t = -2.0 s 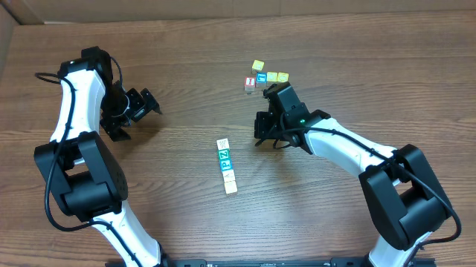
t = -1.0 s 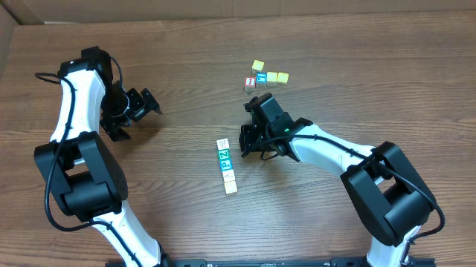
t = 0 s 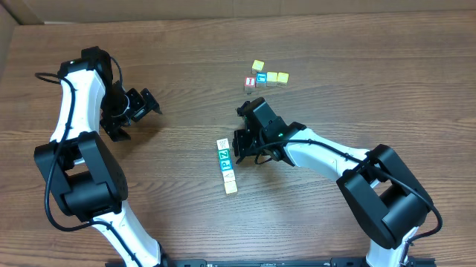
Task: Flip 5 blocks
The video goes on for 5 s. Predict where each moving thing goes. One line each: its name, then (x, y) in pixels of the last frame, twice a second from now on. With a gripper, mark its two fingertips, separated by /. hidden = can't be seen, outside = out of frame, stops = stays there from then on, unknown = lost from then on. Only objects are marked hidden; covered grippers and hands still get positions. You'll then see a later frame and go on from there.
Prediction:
robot's right gripper: (235, 145)/(235, 145) (233, 146)/(233, 146) (232, 147)/(232, 147) (232, 147)/(232, 147) (231, 147)/(231, 147) (231, 147)/(231, 147) (233, 129)/(235, 129) (225, 115)/(233, 114) (221, 132)/(228, 131) (237, 138)/(243, 138) (242, 123)/(243, 123)

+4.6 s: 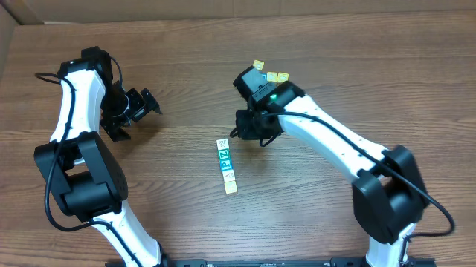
robot's right gripper: (244, 135)/(250, 134) (241, 124)/(241, 124) (237, 139)/(237, 139) (233, 143)/(233, 143) (231, 144)/(231, 144) (231, 144)/(231, 144) (255, 129)/(257, 129) (257, 153)/(257, 153) (242, 168)/(242, 168) (240, 171)/(240, 171) (240, 173)/(240, 173)

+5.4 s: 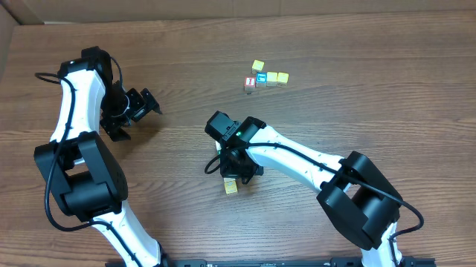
robot's left gripper: (133, 137)/(159, 115) (133, 137)/(159, 115) (133, 137)/(159, 115) (133, 137)/(159, 115) (133, 137)/(159, 115) (133, 137)/(159, 115) (133, 137)/(159, 115) (133, 133)/(158, 111) (169, 117)/(170, 117) (197, 83)/(197, 83) (213, 109)/(213, 109)
robot's right gripper: (238, 174)/(238, 174) (237, 175)/(237, 175) (237, 175)/(237, 175) (244, 177)/(244, 177) (242, 182)/(242, 182) (288, 140)/(289, 140) (299, 125)/(331, 129) (316, 138)/(316, 138) (291, 166)/(291, 166) (255, 185)/(255, 185) (244, 198)/(244, 198)

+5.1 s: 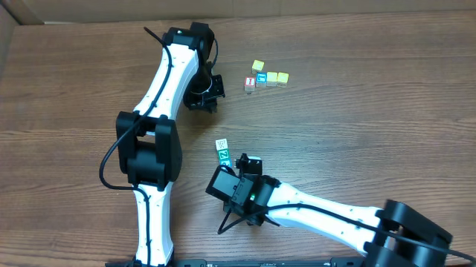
robot's left gripper: (214, 111)/(214, 111) (219, 121)/(219, 121) (218, 131)/(218, 131) (219, 132)/(219, 132) (221, 134)/(221, 134) (221, 135)/(221, 135) (219, 136)/(219, 136) (219, 136)/(219, 136) (222, 136)/(222, 136) stops
robot's right gripper: (242, 198)/(242, 198) (237, 202)/(237, 202) (236, 203)/(236, 203) (236, 203)/(236, 203) (234, 202)/(234, 202) (234, 199)/(234, 199) (234, 198)/(234, 198) (233, 198)/(234, 198) (233, 197)/(233, 197) (229, 195)/(229, 195) (228, 195)/(228, 195)

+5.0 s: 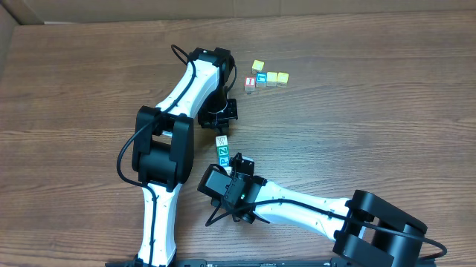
robot's left gripper: (224, 134)/(224, 134) (225, 134)/(225, 134) (224, 131)/(224, 131) (220, 132)/(220, 132) (222, 135)/(222, 135) (224, 135)/(224, 135) (226, 135)/(226, 135) (218, 115)/(218, 115) (166, 109)/(175, 105) (140, 118)/(169, 101) (140, 108)/(168, 91)
robot's right gripper: (228, 195)/(228, 195) (228, 194)/(228, 194) (228, 194)/(228, 194) (228, 194)/(228, 194) (228, 194)/(228, 194) (228, 194)/(228, 194) (227, 194)/(228, 194) (227, 197)/(233, 198) (245, 154)/(254, 155) (303, 122)/(339, 130) (310, 119)/(347, 128)

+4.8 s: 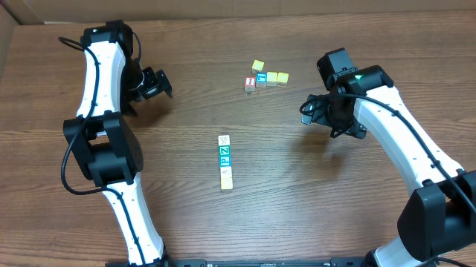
robot's left gripper: (140, 115)/(169, 98) (139, 102)/(168, 85) stops
robot's right gripper: (311, 120)/(348, 129) (310, 119)/(347, 128) (311, 118)/(347, 127) (336, 99)/(379, 110) (443, 94)/outside (442, 129)/outside (405, 139)/(448, 140) (384, 139)/(423, 142) (366, 147)/(404, 150) stops

